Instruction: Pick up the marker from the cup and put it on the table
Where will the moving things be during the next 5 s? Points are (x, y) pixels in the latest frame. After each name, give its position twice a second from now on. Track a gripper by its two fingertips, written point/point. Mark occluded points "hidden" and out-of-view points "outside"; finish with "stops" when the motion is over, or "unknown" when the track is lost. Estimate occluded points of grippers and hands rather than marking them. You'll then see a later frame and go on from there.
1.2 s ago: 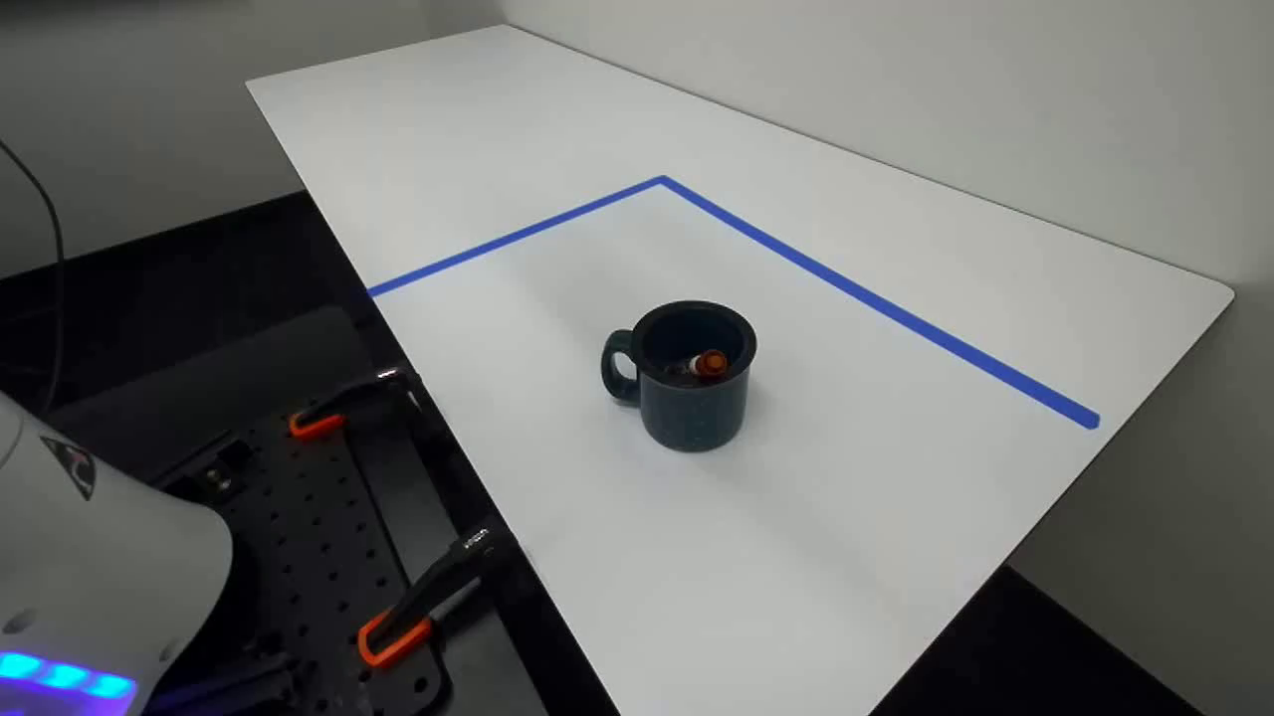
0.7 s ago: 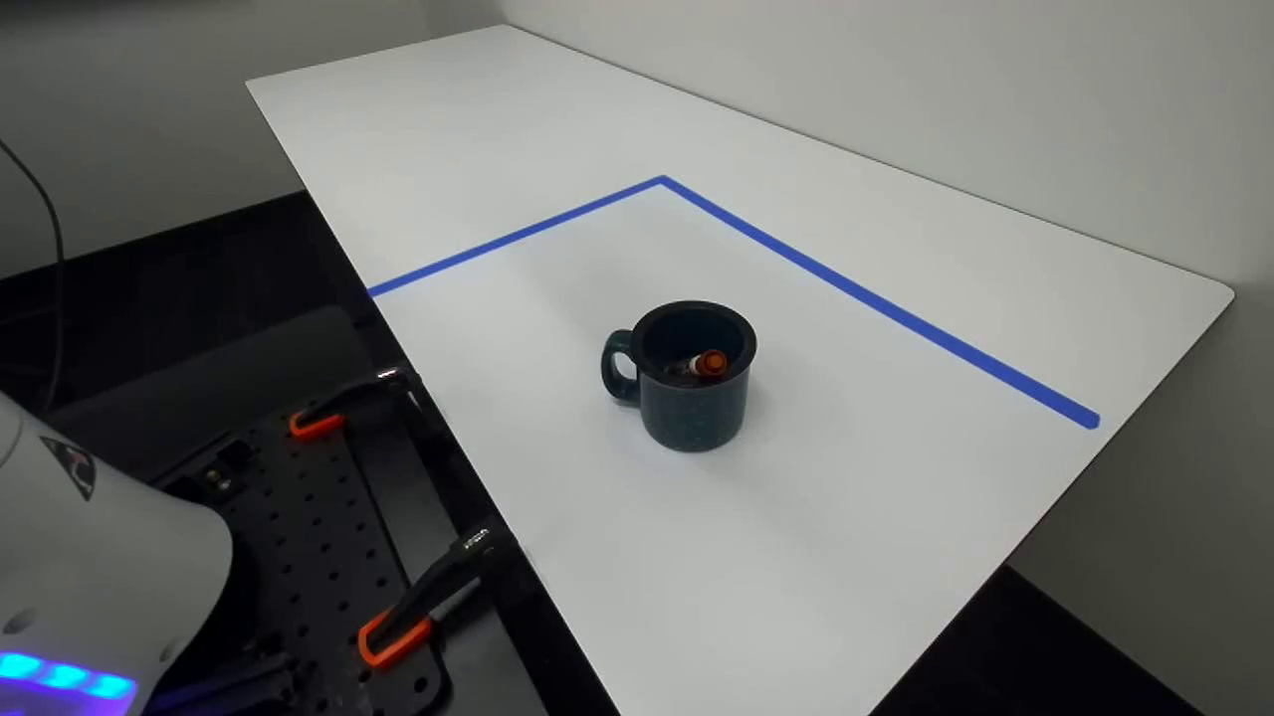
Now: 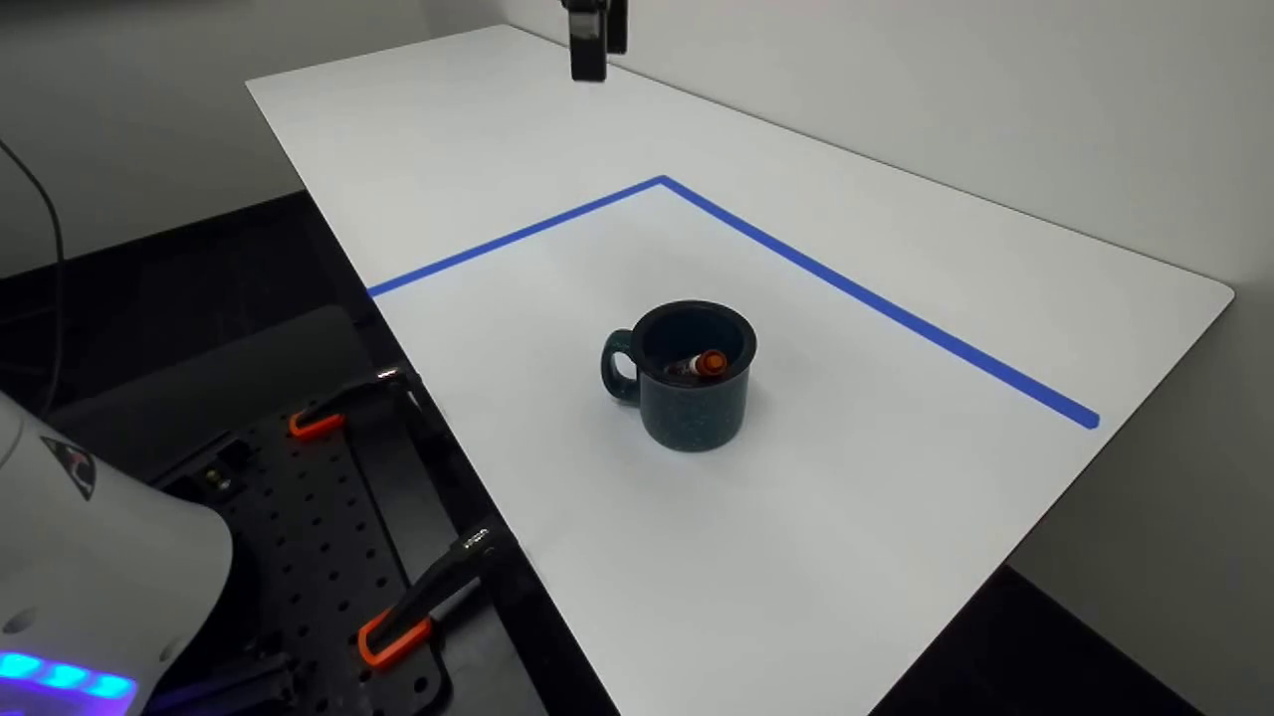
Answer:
orange-capped marker: (689, 372) (689, 372) (689, 372) (689, 372) (689, 372) (689, 372) (689, 372) (694, 374) (703, 363) (718, 313) (732, 222)
gripper: (596, 80)/(614, 53) (634, 199)/(690, 154) (624, 286)/(706, 251) (629, 332)/(711, 298) (663, 347)/(720, 322) (671, 358)/(723, 334) (672, 366)/(711, 348) (675, 375)/(716, 356) (695, 383)/(711, 376) (714, 337)/(731, 329) (731, 237)/(749, 229)

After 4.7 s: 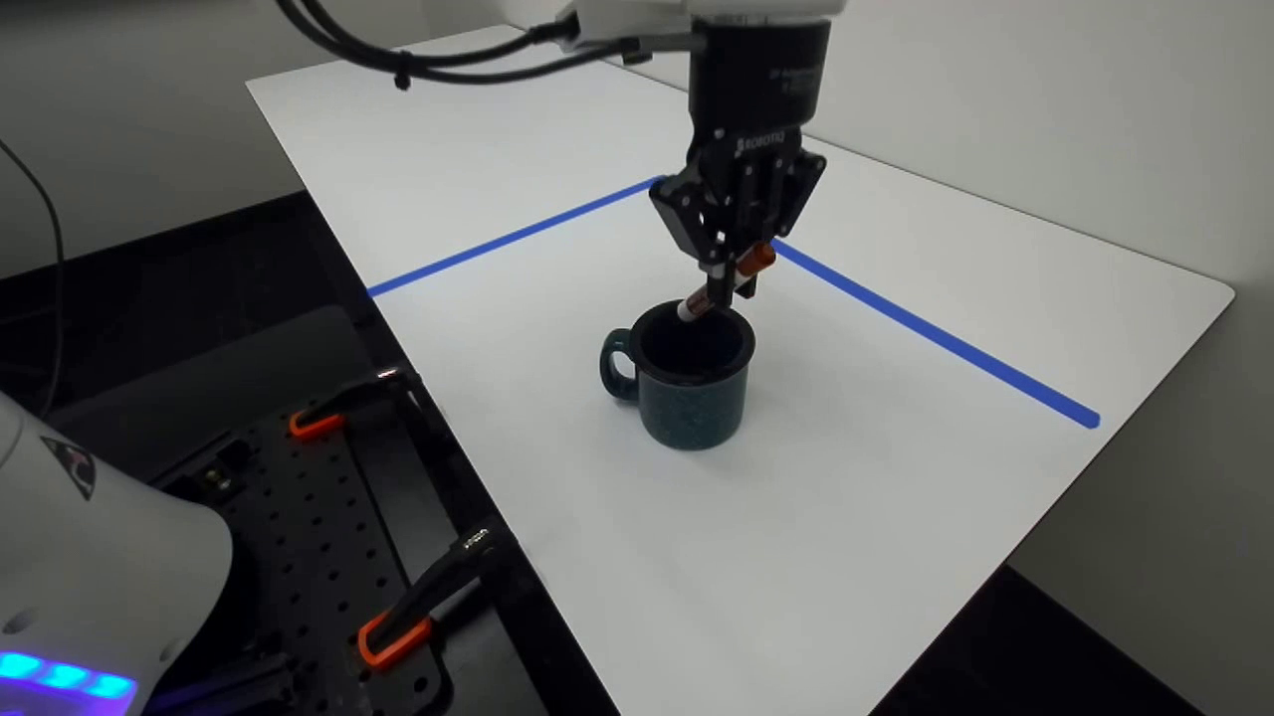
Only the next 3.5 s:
orange-capped marker: (727, 282) (734, 180) (701, 223) (698, 282) (693, 308) hidden hidden (695, 342)
gripper: (723, 300)/(741, 292) (732, 195)/(748, 187) (702, 236)/(711, 229) (700, 298)/(705, 290) (694, 324)/(697, 315) (691, 329)/(696, 316) (690, 335)/(705, 300) (711, 312)/(727, 272)

